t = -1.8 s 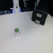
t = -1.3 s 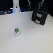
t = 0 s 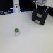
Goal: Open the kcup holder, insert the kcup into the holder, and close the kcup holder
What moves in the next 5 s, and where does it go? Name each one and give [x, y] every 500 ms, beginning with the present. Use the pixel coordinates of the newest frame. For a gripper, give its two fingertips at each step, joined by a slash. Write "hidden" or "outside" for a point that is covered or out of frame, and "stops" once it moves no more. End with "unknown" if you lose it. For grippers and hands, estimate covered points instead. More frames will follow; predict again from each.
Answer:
black k-cup holder drawer with gray handle: [40, 12] [40, 12] [40, 12] [40, 12] [40, 13] [40, 14] [39, 15] [39, 17] [39, 19] stops
robot gripper: [37, 11]/[44, 13] [37, 13]/[43, 15] [37, 14]/[42, 16] [37, 15]/[42, 17] [36, 16]/[41, 18] [35, 17]/[41, 19] [35, 20]/[41, 22] [34, 23]/[40, 25] [33, 25]/[40, 27] [32, 25]/[40, 29] [30, 23]/[38, 29]

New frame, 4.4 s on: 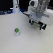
robot gripper: [32, 25]/[40, 29] [30, 23]/[39, 29] [27, 22]/[33, 29] [25, 22]/[28, 32] [22, 23]/[23, 33] [19, 25]/[19, 35] [17, 26]/[17, 35] [17, 26]/[17, 34] [17, 27]/[17, 35] [17, 29]/[18, 37] [17, 30]/[18, 37]

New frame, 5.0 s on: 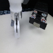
white k-cup with green lid: hidden hidden [19, 26] [23, 19] [28, 13] [32, 11] [35, 11] [38, 10] [39, 12] [39, 13] [39, 14]
robot gripper: [17, 30]/[18, 37] [17, 30]/[18, 35] [19, 26]/[20, 30] [23, 17]/[25, 21] [28, 11]/[31, 14] [31, 9]/[34, 12] [34, 9]/[38, 11] [36, 9]/[40, 11] [37, 11]/[41, 13] [37, 12]/[42, 13] [37, 13]/[42, 14]

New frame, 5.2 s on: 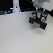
white k-cup with green lid: [39, 14] [39, 15] [39, 16] [39, 17] stops
robot gripper: [37, 13]/[41, 15] [37, 14]/[41, 15] [37, 14]/[42, 16] [36, 14]/[43, 16] [36, 13]/[43, 15] [37, 14]/[41, 15] [37, 15]/[39, 15] [36, 16]/[39, 17] [34, 17]/[41, 18] [33, 18]/[43, 20] [33, 22]/[42, 24]

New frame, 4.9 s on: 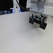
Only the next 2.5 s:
black k-cup holder drawer with gray handle: [39, 19] [39, 18] [39, 17] [39, 15] [40, 13] [40, 12]
robot gripper: [32, 22]/[42, 24] [33, 22]/[42, 24] [34, 22]/[42, 24] [35, 21]/[42, 22] [37, 19]/[43, 20] [38, 18]/[44, 18]

